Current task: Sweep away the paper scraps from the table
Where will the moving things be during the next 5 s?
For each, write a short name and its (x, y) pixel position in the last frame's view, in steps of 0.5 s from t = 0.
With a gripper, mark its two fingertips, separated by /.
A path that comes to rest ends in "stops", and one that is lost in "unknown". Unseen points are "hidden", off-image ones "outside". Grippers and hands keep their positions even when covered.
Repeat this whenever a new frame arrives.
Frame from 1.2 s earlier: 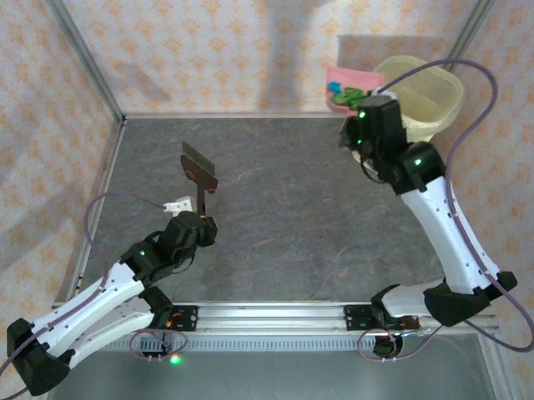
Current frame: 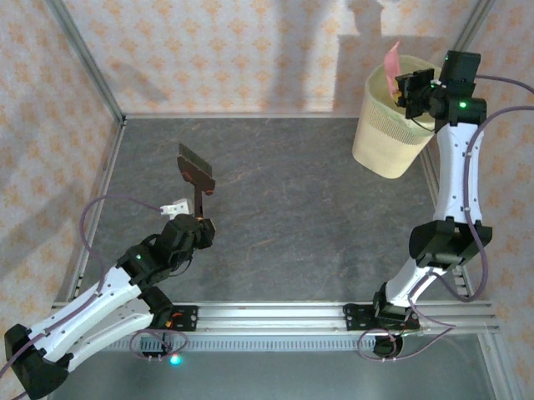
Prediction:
pink dustpan: (393, 71) (354, 97) (315, 123) (284, 150) (286, 184) (296, 186) (304, 188) stops
brown hand brush: (197, 181) (192, 180) (187, 179) (188, 179) (214, 184) (236, 194) (252, 203) (246, 204) (240, 206) (234, 208) (234, 208)
robot's left gripper: (202, 225)/(209, 223) (201, 225)/(208, 223) (200, 225)/(206, 223) (192, 225)/(198, 223) (214, 228)/(220, 226) (237, 237)/(243, 236) (243, 240)/(249, 238) (242, 246)/(248, 244) (237, 245)/(243, 243) (227, 247)/(238, 244) (206, 234)/(233, 226)
robot's right gripper: (395, 84)/(395, 89) (405, 85)/(404, 90) (360, 112)/(363, 115) (302, 185)/(306, 183) (303, 206)/(307, 205) (314, 205)/(318, 204) (312, 209)/(320, 208) (307, 208)/(325, 206) (308, 204)/(326, 203) (310, 204)/(328, 203) (330, 198)/(351, 200)

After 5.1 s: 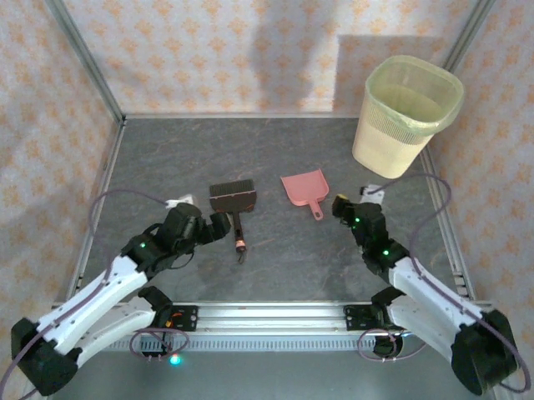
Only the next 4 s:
robot's left gripper: (197, 229)/(225, 220) (163, 211)/(191, 193) (130, 163)/(160, 141) (122, 189)/(147, 171) (141, 193)/(170, 182) (151, 176)/(181, 170) (153, 194)/(182, 189) (152, 188)/(181, 182) (152, 188)/(182, 183)
robot's right gripper: (341, 196)/(363, 201) (368, 190)/(393, 206) (375, 172)/(402, 187) (362, 187)/(390, 194) (359, 188)/(387, 194) (355, 185)/(384, 189) (358, 183)/(387, 189) (363, 181)/(391, 189) (363, 182)/(391, 190)

